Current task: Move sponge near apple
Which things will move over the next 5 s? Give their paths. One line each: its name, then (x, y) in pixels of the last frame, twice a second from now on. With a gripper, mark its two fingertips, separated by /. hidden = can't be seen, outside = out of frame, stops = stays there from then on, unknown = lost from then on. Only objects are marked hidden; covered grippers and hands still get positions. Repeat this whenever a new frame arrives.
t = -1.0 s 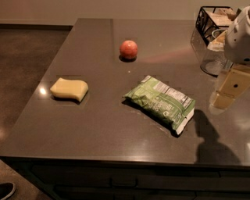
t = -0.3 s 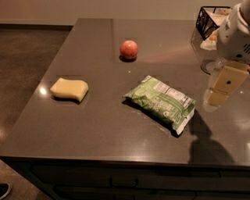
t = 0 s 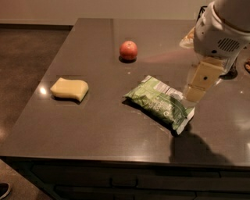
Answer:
yellow sponge: (70, 89) (70, 89) (70, 89) (70, 89) (70, 89) (70, 89) (70, 89) (71, 88) (77, 82) (93, 72) (106, 69)
robot gripper: (187, 105)/(182, 45) (154, 106)/(150, 48) (122, 113)/(123, 56) (91, 117)/(94, 65) (79, 116)/(83, 71) (74, 114)/(79, 75) (75, 106)/(79, 79) (79, 98)/(82, 81) (85, 91)/(88, 77) (100, 81)/(103, 67) (113, 77)/(116, 64)

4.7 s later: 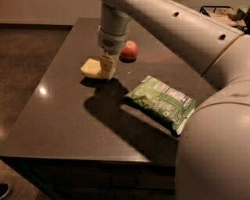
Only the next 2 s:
yellow sponge: (98, 69) (110, 69) (117, 68) (121, 66) (125, 64)
robot gripper: (105, 78)/(108, 64) (118, 77)/(120, 64) (124, 75)/(126, 63) (128, 73)/(130, 61) (131, 71)/(134, 60)

